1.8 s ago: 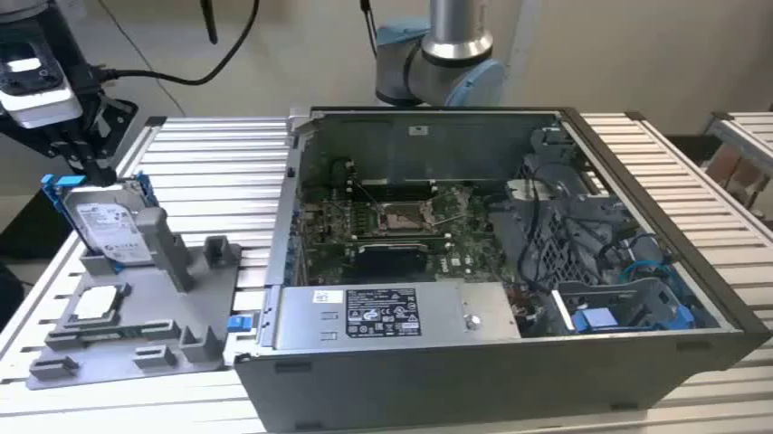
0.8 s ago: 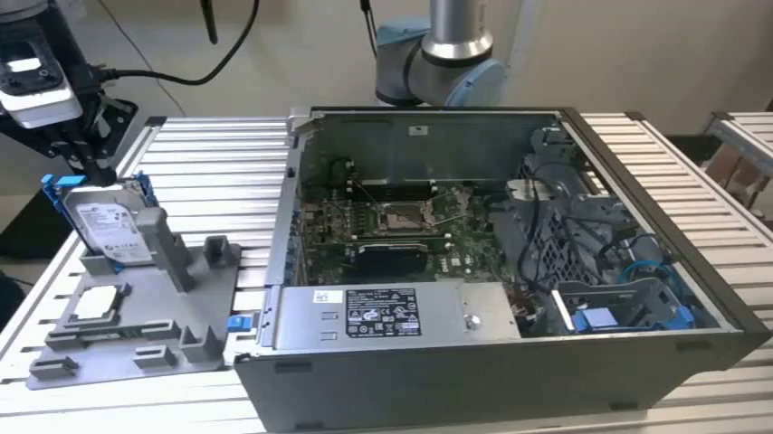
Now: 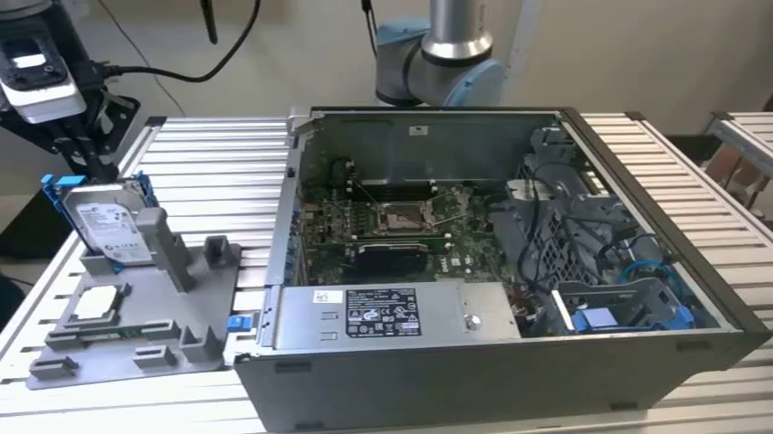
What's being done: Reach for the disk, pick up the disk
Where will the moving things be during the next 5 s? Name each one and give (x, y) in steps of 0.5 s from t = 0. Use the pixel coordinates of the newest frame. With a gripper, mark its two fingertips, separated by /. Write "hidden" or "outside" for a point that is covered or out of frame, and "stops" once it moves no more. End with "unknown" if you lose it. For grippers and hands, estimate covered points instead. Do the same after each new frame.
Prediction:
gripper: (109, 179)/(109, 179) (110, 171)/(110, 171) (97, 167)/(97, 167) (81, 165)/(81, 165) (66, 163)/(66, 163) (60, 161)/(60, 161) stops

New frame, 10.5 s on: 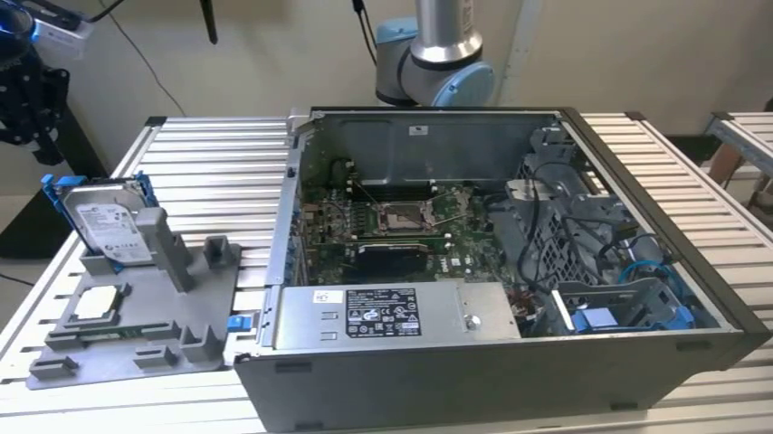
gripper: (52, 163)/(52, 163) (52, 164)/(52, 164) (52, 164)/(52, 164) (53, 164)/(53, 164) (54, 165)/(54, 165) (66, 136)/(28, 179) (67, 138)/(30, 181) (70, 141)/(33, 184) (74, 146)/(38, 189) (78, 152)/(44, 195) (85, 157)/(52, 201)

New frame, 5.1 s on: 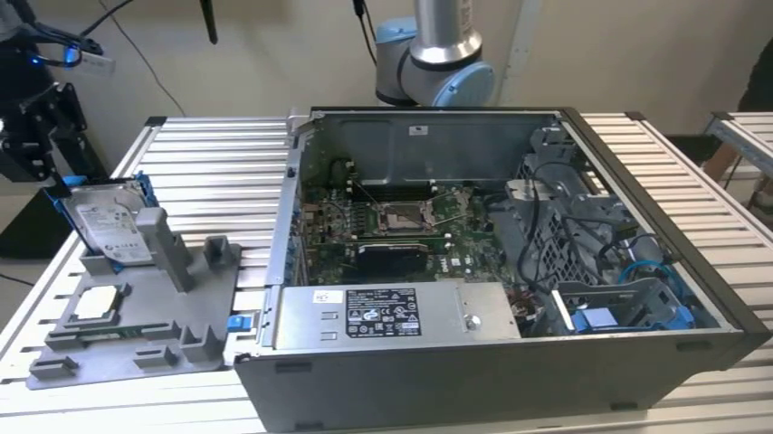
gripper: (86, 158)/(53, 202) (91, 164)/(59, 208) (94, 170)/(64, 214) (97, 175)/(69, 219) (100, 180)/(73, 224) (103, 185)/(76, 229) (107, 192)/(82, 236) (108, 193)/(85, 238) (106, 205)/(92, 231) (102, 221)/(102, 221) (102, 221)/(102, 221)

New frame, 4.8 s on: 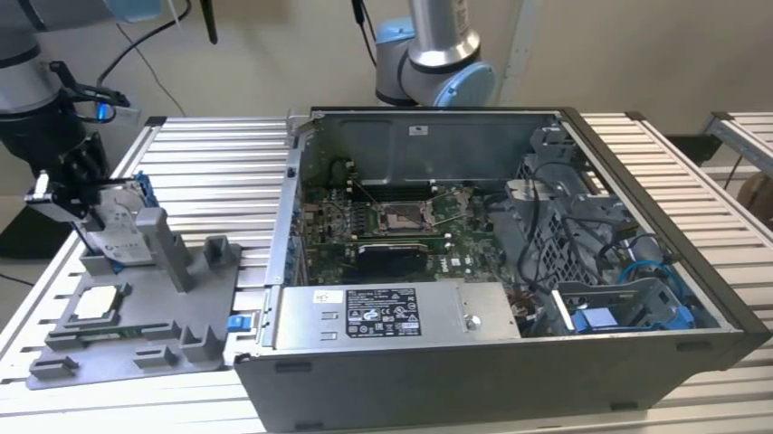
gripper: (102, 221)/(102, 221) (102, 221)/(102, 221) (102, 221)/(102, 221) (102, 221)/(102, 221) (102, 223)/(102, 223) (101, 223)/(101, 223) (101, 222)/(101, 222) (100, 221)/(100, 221) (98, 217)/(98, 217) (95, 212)/(95, 212) (92, 208)/(92, 208)

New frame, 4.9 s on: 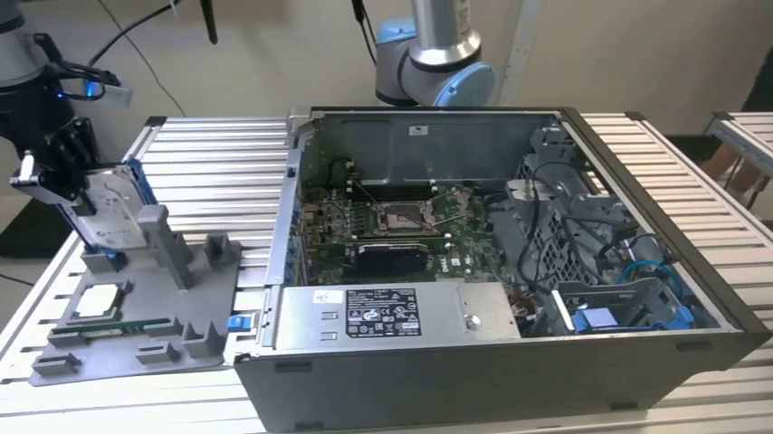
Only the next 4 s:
hard disk in blue caddy: (108, 207) (106, 205) (104, 203) (103, 201) (103, 199) (102, 197) (101, 197) stops
gripper: (92, 209)/(92, 209) (90, 205)/(90, 205) (89, 203)/(89, 203) (88, 202)/(88, 202) (86, 200)/(86, 200) (85, 198)/(85, 198) (85, 198)/(85, 198) (84, 196)/(84, 196) (81, 192)/(81, 192)

